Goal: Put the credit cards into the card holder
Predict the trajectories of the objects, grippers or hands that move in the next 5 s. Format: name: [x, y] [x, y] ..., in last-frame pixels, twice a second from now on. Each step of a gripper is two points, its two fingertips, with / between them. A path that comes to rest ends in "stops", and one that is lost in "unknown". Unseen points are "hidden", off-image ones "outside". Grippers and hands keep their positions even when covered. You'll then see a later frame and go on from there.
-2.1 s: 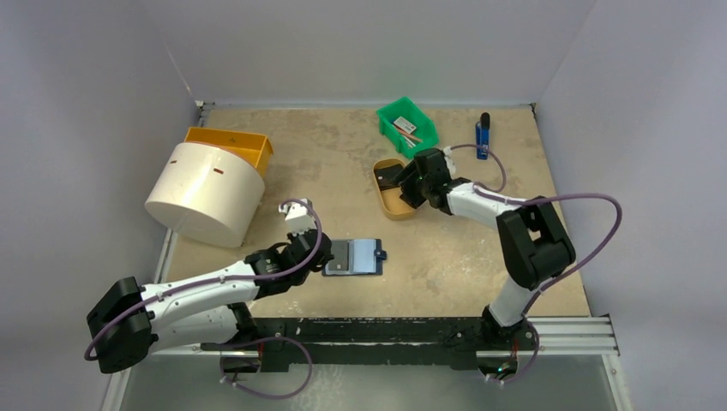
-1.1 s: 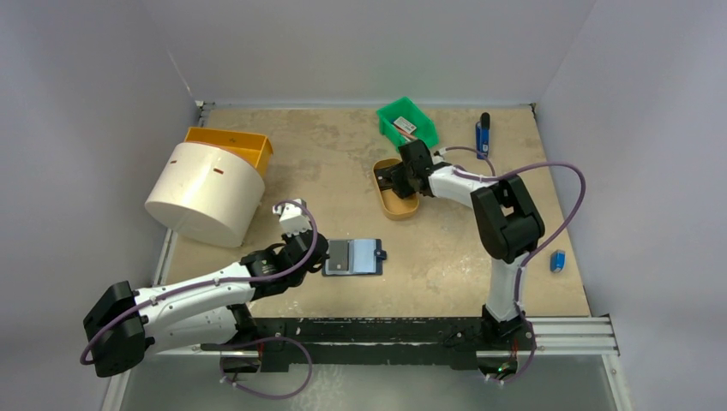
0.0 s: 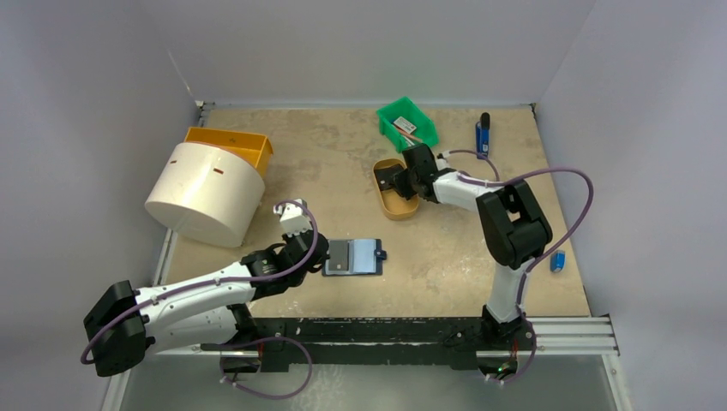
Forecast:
black credit card: [389, 177] [389, 177] [393, 166] [394, 192] [386, 254] [393, 247] [391, 251] [384, 262] [377, 274] [371, 278] [370, 277]
robot's left gripper: [323, 241]/[324, 241] [324, 241]/[325, 241] [323, 242]/[324, 241] [330, 240]/[337, 239] [349, 247]/[360, 247] [360, 252]/[370, 254] [361, 252]/[365, 253] [360, 252]/[361, 252] [359, 251]/[360, 252] [350, 251]/[360, 252] [349, 253]/[360, 254]
robot's right gripper: [392, 182]/[394, 186] [391, 179]/[391, 179] [393, 169]/[393, 169] [396, 198]/[396, 198] [391, 251]/[391, 251] [397, 250]/[397, 250] [395, 251]/[395, 251] [387, 265]/[387, 265] [383, 275]/[383, 275] [375, 279]/[375, 279] [374, 277]/[374, 277]

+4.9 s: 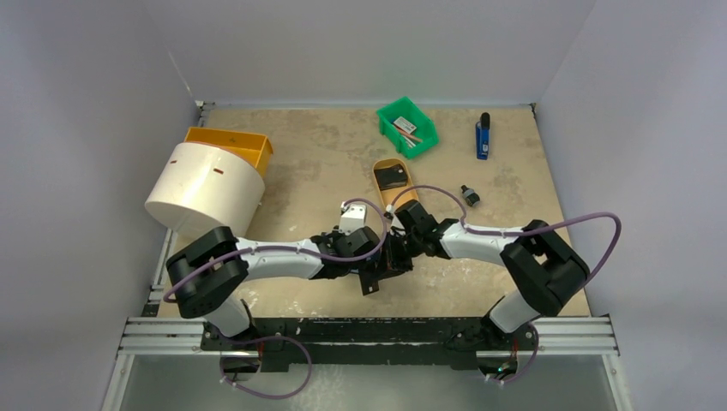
black credit card: [369, 277] [375, 275] [375, 270] [375, 266] [371, 264] [366, 262] [363, 259] [363, 254] [362, 256] [362, 290] [373, 278]
robot's left gripper: [348, 253]/[360, 254] [352, 250]/[354, 250] [350, 250]/[351, 250] [348, 251]/[350, 251] [348, 251]/[349, 251] [343, 251]/[345, 251] [335, 242]/[343, 242] [335, 241]/[339, 241] [327, 249]/[329, 249] [318, 243]/[322, 242] [312, 247]/[315, 247]
robot's right gripper: [374, 278]/[374, 278] [379, 275]/[379, 275] [383, 274]/[383, 274] [379, 267]/[379, 267] [376, 267]/[376, 267] [368, 262]/[368, 262] [360, 255]/[360, 255] [352, 253]/[352, 253] [357, 261]/[357, 261] [367, 290]/[367, 290] [379, 277]/[379, 277]

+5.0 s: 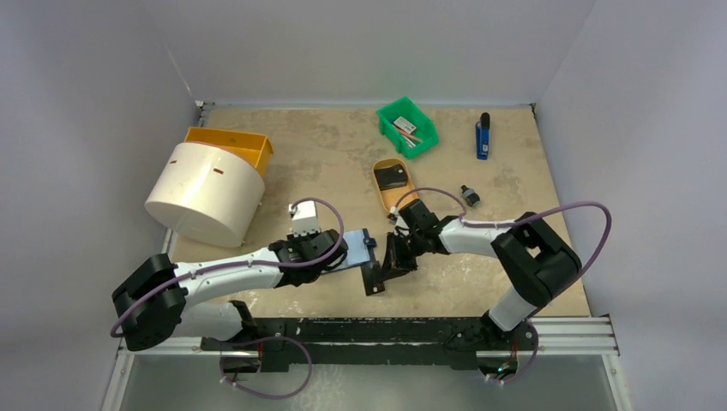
black credit card: [373, 278] [373, 265] [357, 241] [349, 237] [346, 240] [348, 246] [350, 250] [349, 248] [346, 251] [347, 253] [351, 257]
robot's right gripper: [379, 279]/[379, 279] [384, 271]/[384, 271] [360, 239]/[360, 239] [354, 237]/[354, 237] [352, 242]/[352, 242] [355, 248]/[355, 248] [355, 249]/[355, 249] [354, 247]/[354, 247] [351, 252]/[351, 252] [355, 257]/[355, 257] [356, 257]/[356, 257]

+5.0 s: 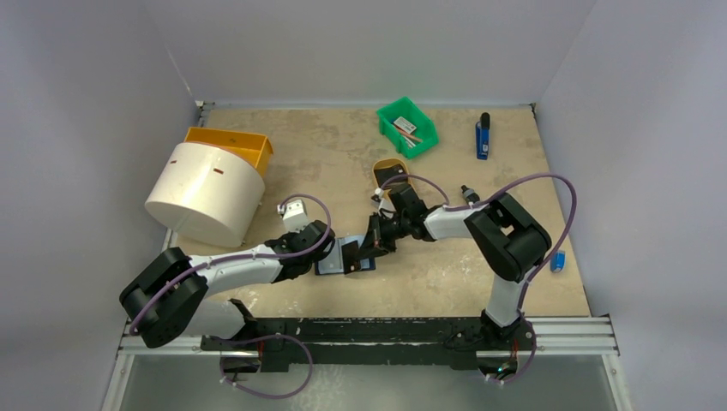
black credit card: [351, 257] [349, 254] [347, 252] [344, 251] [342, 253] [339, 254] [335, 256] [331, 258] stops
robot's left gripper: [312, 247]/[315, 246] [313, 247]/[315, 246] [313, 247]/[315, 246] [313, 247]/[316, 246] [313, 247]/[316, 246] [313, 247]/[316, 246] [314, 247]/[316, 246] [314, 247]/[316, 246] [307, 251]/[310, 250] [297, 241]/[312, 234] [294, 242]/[310, 234]
robot's right gripper: [356, 257]/[356, 257] [353, 254]/[353, 254] [351, 253]/[351, 253] [349, 252]/[349, 252] [345, 255]/[347, 256] [341, 253]/[347, 255] [335, 256]/[341, 257] [332, 259]/[337, 261] [335, 256]/[345, 257] [376, 193]/[387, 197] [389, 178]/[399, 192]

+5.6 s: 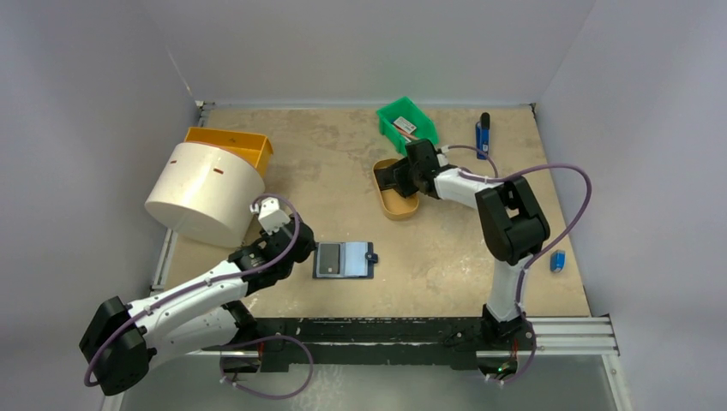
black credit card: [390, 177] [390, 177] [390, 177] [391, 172] [395, 160] [398, 147] [399, 170] [398, 243] [393, 249] [391, 253] [386, 262]
robot's left gripper: [295, 241]/[310, 234] [295, 241]/[310, 234] [295, 242]/[309, 235] [295, 242]/[309, 236] [296, 243]/[310, 237] [294, 243]/[308, 237] [313, 231]/[327, 228] [348, 252]/[364, 253] [347, 254]/[364, 257] [348, 254]/[358, 256] [348, 253]/[352, 254]
robot's right gripper: [387, 172]/[394, 186] [388, 178]/[392, 186] [388, 180]/[391, 186] [389, 183]/[391, 188] [390, 181]/[390, 182] [394, 176]/[394, 176] [401, 174]/[401, 174] [403, 251]/[403, 251] [397, 253]/[397, 253] [396, 257]/[396, 257] [391, 266]/[391, 266]

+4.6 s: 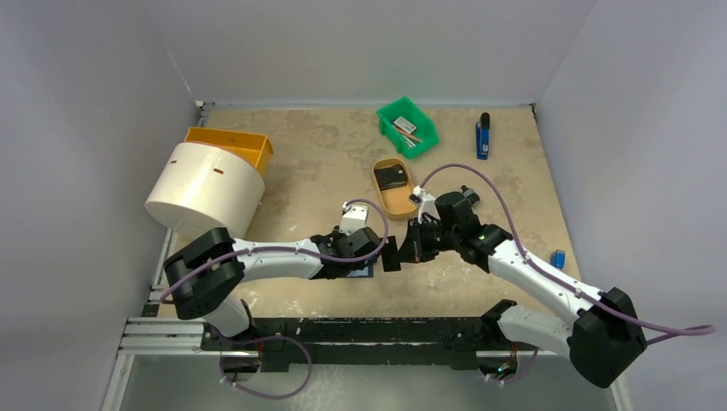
black credit card: [391, 254] [384, 264] [373, 267] [367, 267] [366, 265] [364, 265] [364, 268] [360, 268] [356, 268] [348, 264] [343, 261]
robot's left gripper: [346, 253]/[358, 255] [347, 253]/[351, 253] [344, 252]/[348, 253] [343, 252]/[346, 253] [343, 252]/[346, 252] [341, 251]/[342, 251] [339, 250]/[340, 250] [337, 251]/[339, 251] [332, 247]/[339, 247] [322, 242]/[328, 242] [316, 254]/[318, 254]
robot's right gripper: [394, 259]/[394, 259] [389, 268]/[389, 268] [377, 269]/[377, 269] [371, 268]/[371, 268] [366, 270]/[366, 270] [369, 266]/[369, 266] [368, 270]/[368, 270] [363, 270]/[363, 270] [357, 269]/[357, 269] [345, 264]/[345, 264] [347, 260]/[347, 260]

